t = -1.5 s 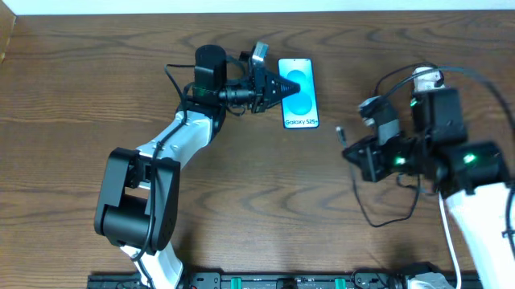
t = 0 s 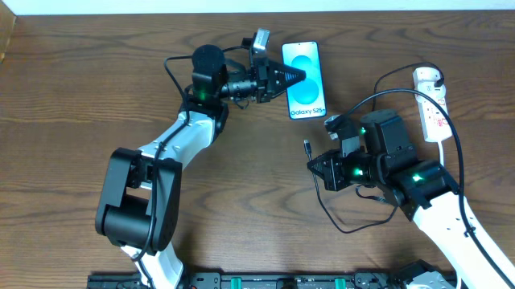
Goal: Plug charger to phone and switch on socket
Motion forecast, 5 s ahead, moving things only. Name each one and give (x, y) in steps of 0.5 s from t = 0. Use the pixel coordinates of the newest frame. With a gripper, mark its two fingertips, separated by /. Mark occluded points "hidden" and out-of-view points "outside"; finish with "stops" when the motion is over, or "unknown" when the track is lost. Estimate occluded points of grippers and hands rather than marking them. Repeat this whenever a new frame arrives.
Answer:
black charging cable: (373, 155) (372, 151) (371, 146) stops
robot's right gripper: (311, 164)/(311, 164) (313, 149)/(313, 149) (310, 141)/(310, 141) (311, 141)/(311, 141) (311, 138)/(311, 138) (308, 143)/(308, 143) stops

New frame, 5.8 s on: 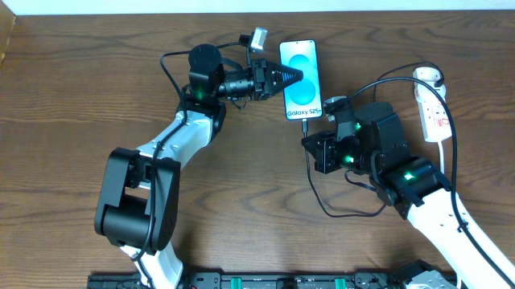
blue-screen Galaxy smartphone: (301, 79) (300, 79) (297, 76) (296, 73) (298, 74) (302, 72) (302, 71) (301, 75) (297, 73) (309, 79) (333, 97)
black charging cable: (369, 144) (369, 144) (368, 143) (368, 142) (369, 143) (369, 143) (369, 142) (369, 143) (369, 142) (373, 146) (384, 154)
robot's left gripper: (302, 75)/(302, 75) (301, 75)/(301, 75) (298, 72)/(298, 72) (296, 69)/(297, 68) (304, 79)/(305, 79) (305, 73)/(305, 73) (304, 72)/(305, 72) (304, 76)/(305, 76) (300, 76)/(300, 76) (307, 72)/(307, 72) (339, 103)/(339, 103)
robot's right gripper: (306, 139)/(306, 139) (306, 133)/(306, 133) (305, 127)/(305, 127) (305, 121)/(305, 121) (307, 131)/(315, 130) (315, 149)/(342, 136) (303, 136)/(319, 132) (314, 125)/(314, 125) (306, 122)/(310, 121) (320, 135)/(352, 128) (350, 158)/(390, 150)

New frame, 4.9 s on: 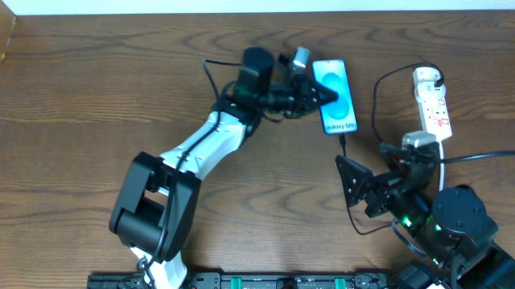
blue-screen Galaxy smartphone: (335, 96) (326, 101) (317, 105) (312, 111) (310, 118) (308, 122) stops
black charging cable: (385, 154) (381, 155) (378, 155) (377, 157) stops
robot's left gripper: (337, 96)/(338, 96) (325, 125)/(326, 125) (311, 115)/(312, 115) (321, 115)/(322, 115) (313, 123)/(314, 122) (305, 127)/(311, 125) (301, 127)/(318, 121) (294, 127)/(314, 122) (293, 125)/(314, 125) (291, 121)/(314, 125) (225, 73)/(261, 79)
robot's right gripper: (348, 153)/(385, 144) (355, 164)/(396, 160) (366, 159)/(410, 162) (368, 159)/(411, 163) (367, 159)/(411, 162) (355, 156)/(400, 160) (345, 152)/(388, 159) (346, 151)/(388, 161) (344, 154)/(386, 163) (344, 157)/(385, 166) (350, 149)/(392, 159)

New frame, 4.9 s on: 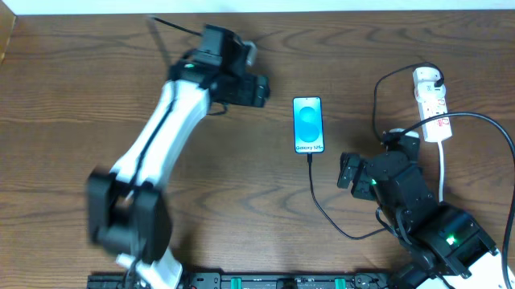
robot's left gripper: (238, 89)/(270, 93) (187, 11)/(236, 25) (131, 9)/(185, 21) (41, 53)/(126, 62) outside/(67, 162) outside/(36, 229) outside/(10, 272) outside outside outside/(61, 226) (61, 160)/(121, 144)
robot's right gripper: (348, 154)/(390, 163) (345, 144)/(387, 154) (344, 145)/(386, 156) (357, 149)/(399, 163) (358, 147)/(400, 161) (358, 148)/(400, 163) (357, 143)/(398, 157) (359, 146)/(401, 161) stops

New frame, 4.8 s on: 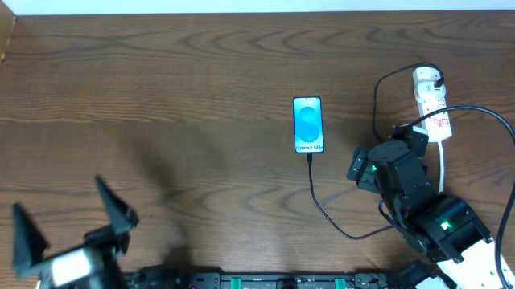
robot's left gripper: (24, 195)/(100, 170) (87, 147)/(136, 134) (107, 150)/(149, 139) (116, 159)/(156, 149) (120, 168)/(155, 154) (124, 173)/(159, 158) (124, 173)/(159, 158) (130, 171)/(165, 158) stops
robot's right gripper: (361, 150)/(397, 162) (360, 149)/(398, 162) (359, 150)/(399, 162) (362, 154)/(398, 164) (378, 152)/(380, 152) (391, 133)/(392, 133) (385, 131)/(385, 131) (412, 133)/(412, 133) (434, 147)/(434, 147) (457, 152)/(457, 152) (447, 124)/(447, 124)

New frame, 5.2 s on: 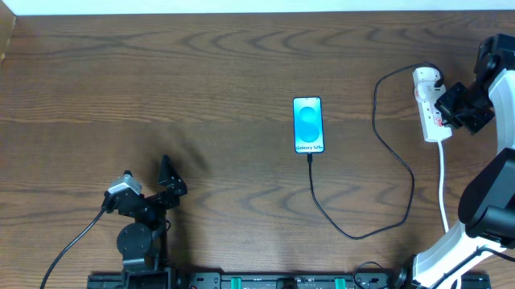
robot's right gripper: (445, 124)/(445, 124) (445, 126)/(445, 126) (440, 124)/(440, 124) (459, 111)/(459, 111) (450, 112)/(450, 112) (448, 104)/(448, 104) (446, 101)/(446, 101) (443, 100)/(443, 100) (439, 102)/(439, 102) (444, 103)/(444, 103) (446, 102)/(446, 102)

